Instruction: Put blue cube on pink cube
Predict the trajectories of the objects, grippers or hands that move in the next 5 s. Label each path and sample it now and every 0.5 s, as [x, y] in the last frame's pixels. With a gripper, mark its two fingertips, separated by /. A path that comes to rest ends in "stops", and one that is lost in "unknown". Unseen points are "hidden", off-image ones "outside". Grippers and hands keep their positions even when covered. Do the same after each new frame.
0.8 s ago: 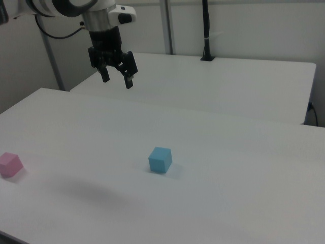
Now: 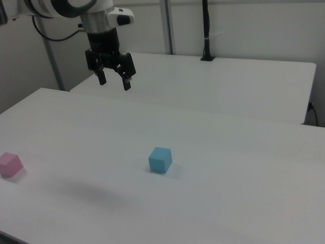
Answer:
gripper: [127, 89]/[105, 85] [126, 91]/[102, 87] [127, 91]/[102, 88] [124, 93]/[99, 90] [121, 96]/[96, 93] [120, 99]/[94, 95] [123, 99]/[97, 95] [154, 106]/[130, 103] [170, 129]/[147, 126] [170, 147]/[147, 145] [172, 156]/[149, 153]

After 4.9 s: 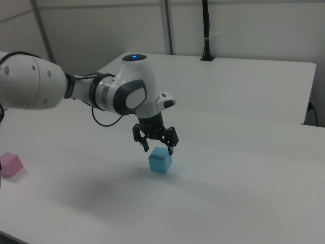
blue cube: [160, 160] [160, 157] [159, 154] [111, 134] [62, 115] [27, 117] [7, 141] [3, 149] [3, 151] stops
gripper: [171, 154]/[149, 151] [168, 161]/[147, 159] [166, 156]/[152, 154] [141, 125]/[128, 123] [75, 106]/[63, 104] [19, 116]/[8, 113] [1, 145]/outside [4, 151]/outside [6, 154]/outside [2, 151]/outside [6, 148]/outside

